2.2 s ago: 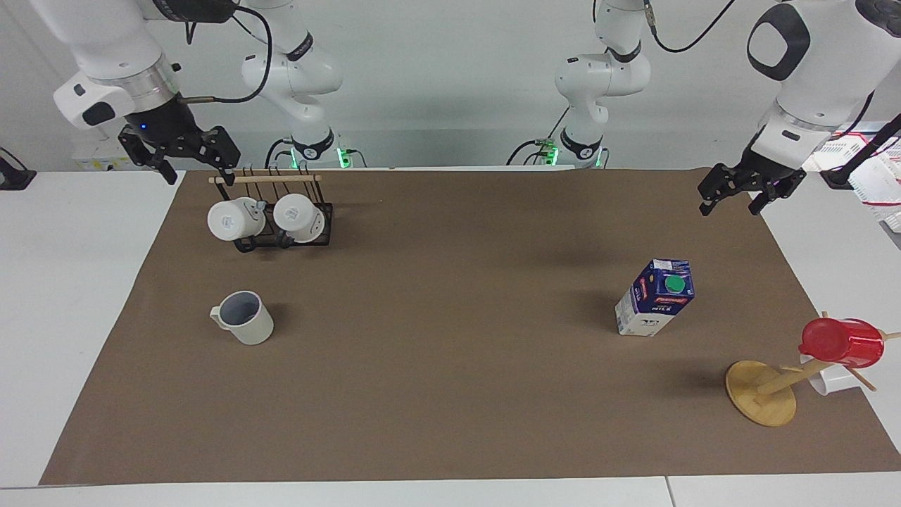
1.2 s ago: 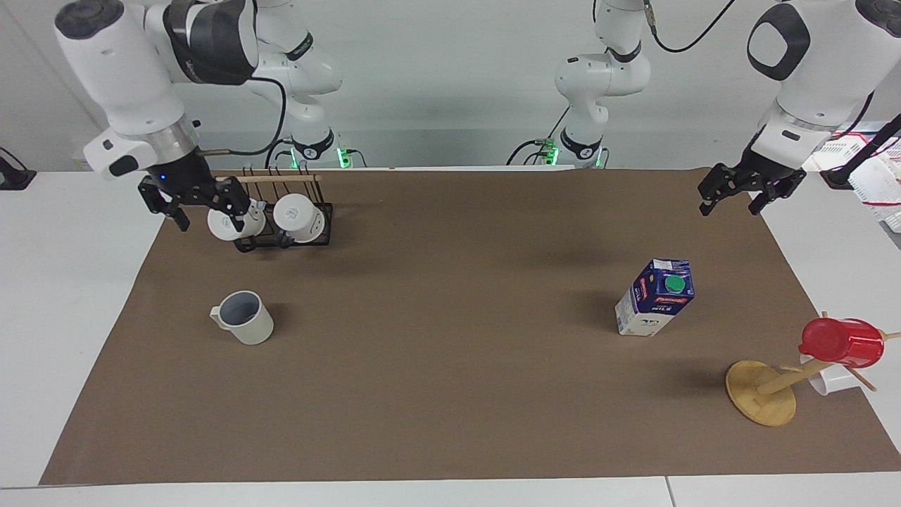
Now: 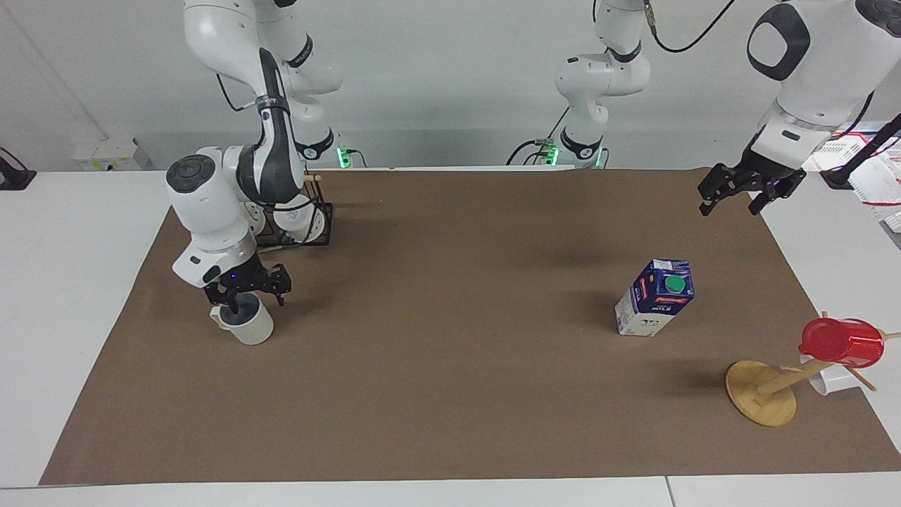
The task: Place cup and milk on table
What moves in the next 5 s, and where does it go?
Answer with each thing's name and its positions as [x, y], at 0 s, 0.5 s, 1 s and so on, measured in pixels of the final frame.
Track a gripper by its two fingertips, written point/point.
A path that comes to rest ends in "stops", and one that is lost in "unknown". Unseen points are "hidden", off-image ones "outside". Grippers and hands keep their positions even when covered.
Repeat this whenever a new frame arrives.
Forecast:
white mug with dark interior: [244, 317] [244, 319] [280, 312] [344, 301] [408, 299] [448, 300] stops
blue and white milk carton: [655, 297] [655, 297] [655, 297] [655, 297] [655, 297] [655, 297] [655, 297] [655, 297] [647, 300] [603, 301] [530, 297]
robot's left gripper: [707, 212]/[753, 211] [707, 212]/[753, 211] [705, 212]/[751, 211] [706, 216]/[754, 216] [672, 246]/[720, 246] [655, 274]/[700, 271] [649, 281]/[692, 277] [651, 287]/[692, 284] [657, 289]/[688, 286] [603, 287]/[627, 282] [525, 281]/[549, 276]
robot's right gripper: [237, 310]/[279, 303] [255, 316]/[274, 312] [272, 307]/[274, 307] [367, 293]/[369, 293] [443, 295]/[446, 294] [468, 295]/[470, 295] [469, 296]/[471, 296] [470, 298]/[471, 298] [458, 298]/[484, 295] [388, 276]/[435, 277] [266, 250]/[318, 253]

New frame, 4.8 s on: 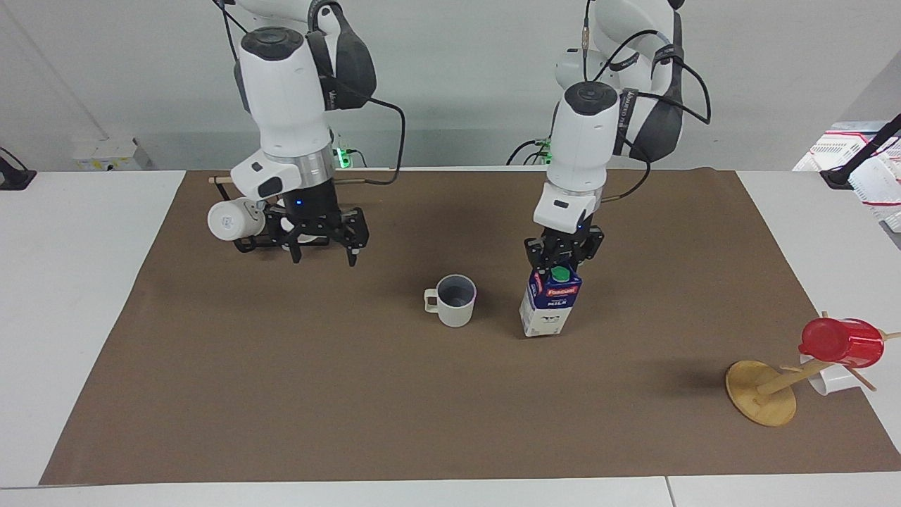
blue and white milk carton: [550, 297] [521, 294] [510, 289] [504, 286] stops
robot's left gripper: [547, 281]/[571, 276] [507, 277]/[531, 273] [498, 274]/[522, 270] [494, 272]/[518, 268] [487, 270]/[529, 263] [528, 256]/[570, 246] [596, 245]/[640, 238] [669, 237]/[714, 230] [706, 214]/[751, 208] [713, 196]/[759, 192] [721, 195]/[766, 192]
robot's right gripper: [302, 260]/[353, 263] [217, 217]/[269, 223] [190, 176]/[238, 184] [190, 180]/[238, 188] [183, 178]/[230, 187] [186, 178]/[235, 186] [183, 179]/[233, 186] stops

